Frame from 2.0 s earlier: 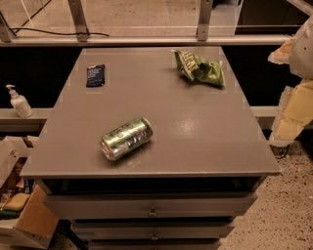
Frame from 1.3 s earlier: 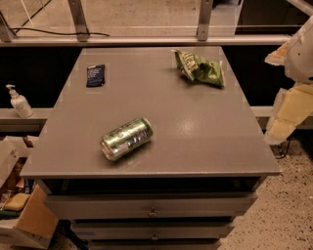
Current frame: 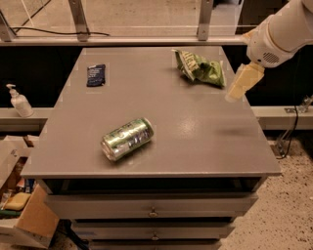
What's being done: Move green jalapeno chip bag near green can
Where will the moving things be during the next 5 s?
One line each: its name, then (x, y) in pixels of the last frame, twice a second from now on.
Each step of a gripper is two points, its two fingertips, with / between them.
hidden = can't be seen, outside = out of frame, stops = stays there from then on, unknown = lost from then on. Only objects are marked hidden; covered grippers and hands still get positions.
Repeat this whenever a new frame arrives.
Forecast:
green jalapeno chip bag: (199, 69) (199, 69) (199, 69) (199, 69) (199, 69) (199, 69) (199, 69) (199, 67) (199, 65) (199, 58) (197, 53)
robot gripper: (230, 98)/(242, 38) (223, 92)/(237, 37) (222, 93)/(236, 39) (214, 90)/(234, 37) (207, 83)/(231, 33) (202, 82)/(225, 39) (199, 81)/(219, 45) (202, 73)/(211, 56) (203, 67)/(206, 60) (203, 60)/(206, 53) (202, 56)/(205, 48)

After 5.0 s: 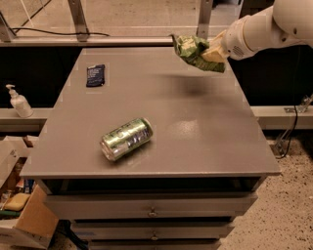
green jalapeno chip bag: (197, 53) (196, 55) (199, 60) (204, 71) (207, 81) (205, 82) (201, 85) (192, 95) (185, 104) (180, 109) (177, 112)
robot gripper: (202, 56)/(205, 48) (201, 57)/(204, 50) (206, 63)/(209, 55) (211, 74)/(214, 66) (216, 83)/(219, 74) (214, 84)/(217, 75) (209, 87)/(212, 78) (200, 97)/(204, 88) (191, 105)/(195, 97) (186, 110)/(190, 102) (182, 114)/(186, 105)

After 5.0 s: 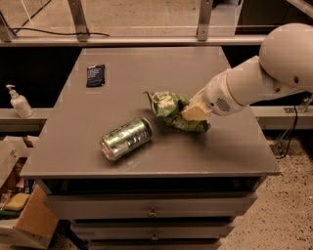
robot gripper: (182, 114)/(186, 105) (180, 116)/(184, 107) (175, 126)/(187, 102) (172, 137)/(192, 95) (174, 141)/(198, 91) (175, 142)/(199, 91) (179, 140)/(203, 88) (179, 141)/(201, 88) (190, 134)/(213, 83) (206, 124)/(231, 76) (222, 113)/(249, 68)

